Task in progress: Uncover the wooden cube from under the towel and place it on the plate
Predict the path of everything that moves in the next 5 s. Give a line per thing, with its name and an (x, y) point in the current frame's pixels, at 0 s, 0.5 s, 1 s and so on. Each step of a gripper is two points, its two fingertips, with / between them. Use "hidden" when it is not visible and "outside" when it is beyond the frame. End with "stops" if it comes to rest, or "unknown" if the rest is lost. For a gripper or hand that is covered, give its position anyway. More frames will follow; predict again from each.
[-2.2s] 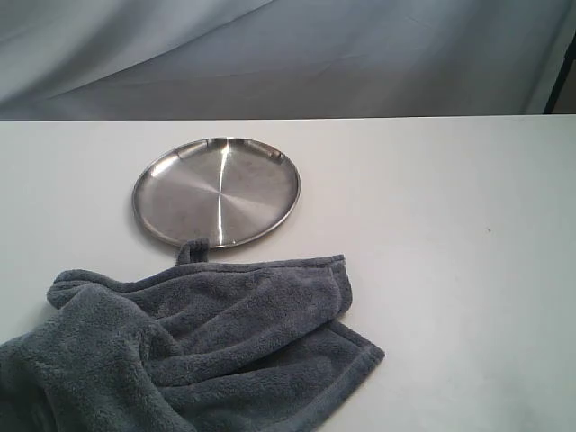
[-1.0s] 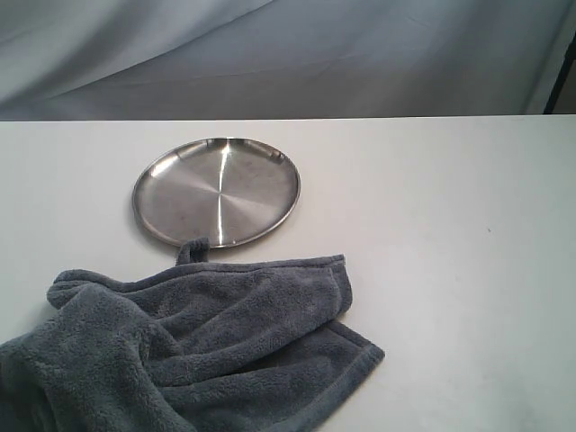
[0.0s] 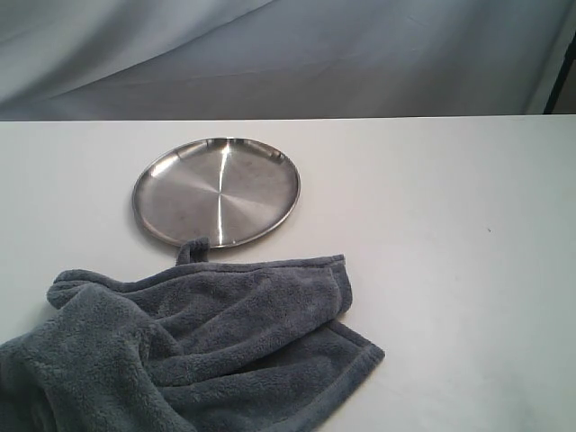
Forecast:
robot's left gripper: outside outside (56, 219)/(56, 219) (0, 247)/(0, 248) (30, 274)/(30, 274) (131, 352)/(131, 352) (40, 246)/(40, 246) (12, 308)/(13, 308) (120, 342)/(120, 342) (163, 296)/(164, 296) (95, 285)/(108, 301)

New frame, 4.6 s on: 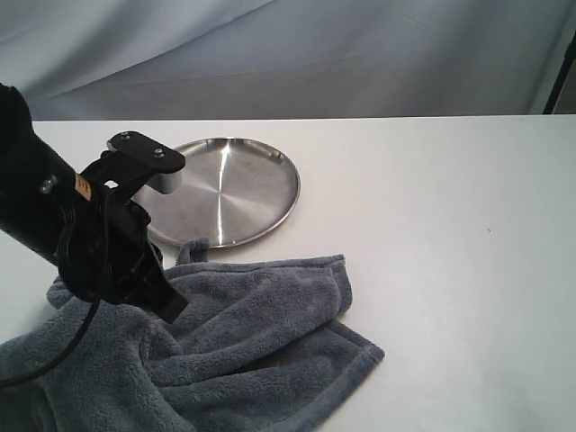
grey towel: (184, 347) (184, 347) (184, 347) (183, 347) (182, 350) (196, 346) (192, 342) (183, 335) (165, 311) (146, 287) (135, 261)
robot's left gripper: (162, 296)/(162, 296) (71, 272)/(98, 300) (24, 261)/(99, 317) outside/(41, 345) outside (36, 393)/(39, 397) (54, 336)/(55, 337) (35, 250)/(36, 251) outside (10, 146)/(12, 147) (12, 73)/(14, 74)

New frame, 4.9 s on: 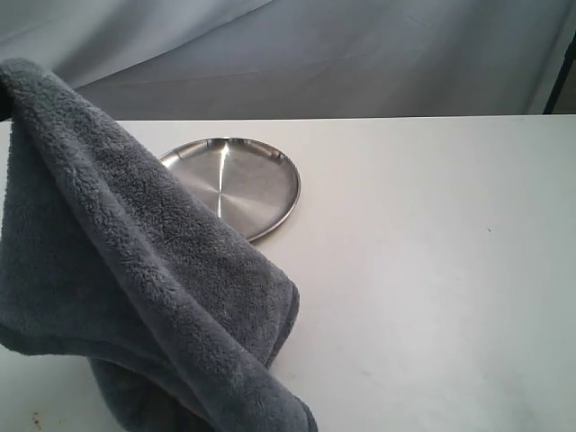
grey towel: (135, 266) (133, 243) (116, 215) (72, 261) (71, 269) (76, 278) (78, 305) (79, 322) (80, 334) (81, 341) (81, 343)
robot's left gripper: (13, 88)/(15, 89) (7, 27)/(9, 28) outside outside outside outside outside outside outside (26, 290)/(27, 291) (65, 332)/(65, 333)

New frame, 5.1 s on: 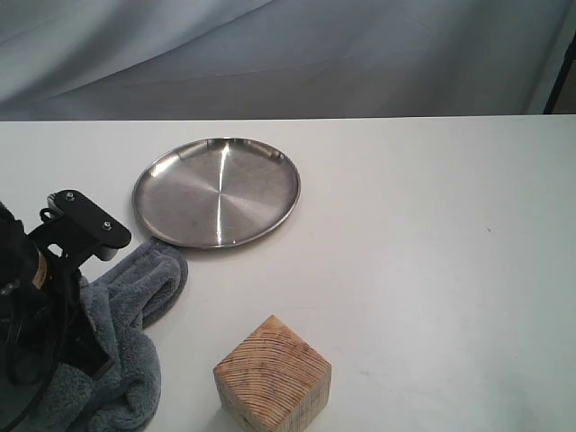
robot's left gripper: (65, 336)/(66, 337) (43, 320)/(79, 359) outside/(55, 386) outside/(46, 336) outside/(48, 270) (75, 193)/(153, 256) (200, 233)/(261, 290) (234, 269)/(291, 337) (313, 334)/(313, 335) (287, 327)/(287, 328) (239, 307)/(303, 388)

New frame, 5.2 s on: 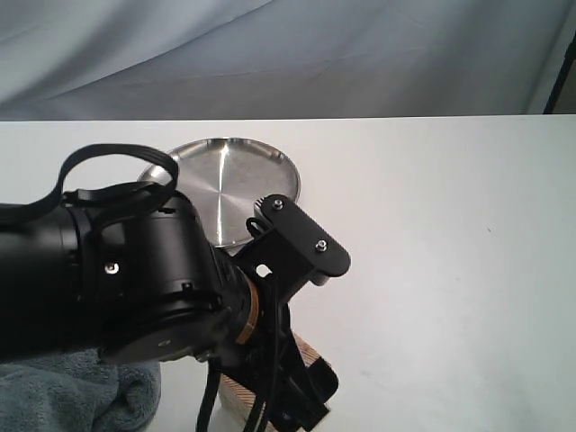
wooden cube: (273, 377) (273, 377) (265, 365) (276, 310) (288, 256) (175, 59) (171, 85) (194, 127) (212, 151) (213, 160) (214, 163)
robot's left gripper: (240, 306)/(310, 392) (250, 333)/(310, 425) (237, 336)/(300, 411) (253, 320)/(303, 385) (259, 220)/(311, 287) (122, 44)/(200, 83) (143, 79)/(202, 92) (181, 121)/(232, 129) (192, 145)/(240, 153) (190, 153)/(238, 161) (190, 153)/(238, 161)

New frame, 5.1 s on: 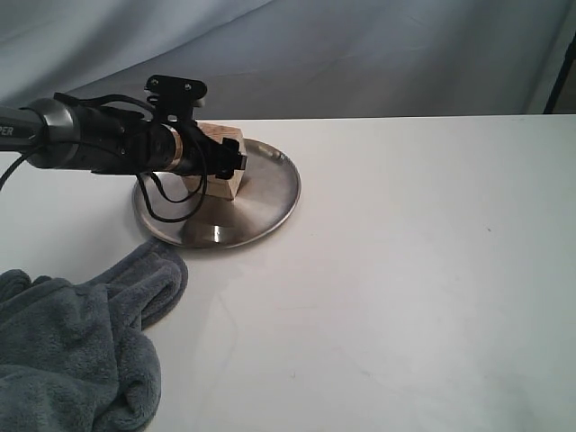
robot's left gripper: (190, 152)/(240, 162) (184, 126)/(245, 141) (123, 23)/(205, 40) outside/(115, 5) outside/(38, 84) outside outside outside outside stops

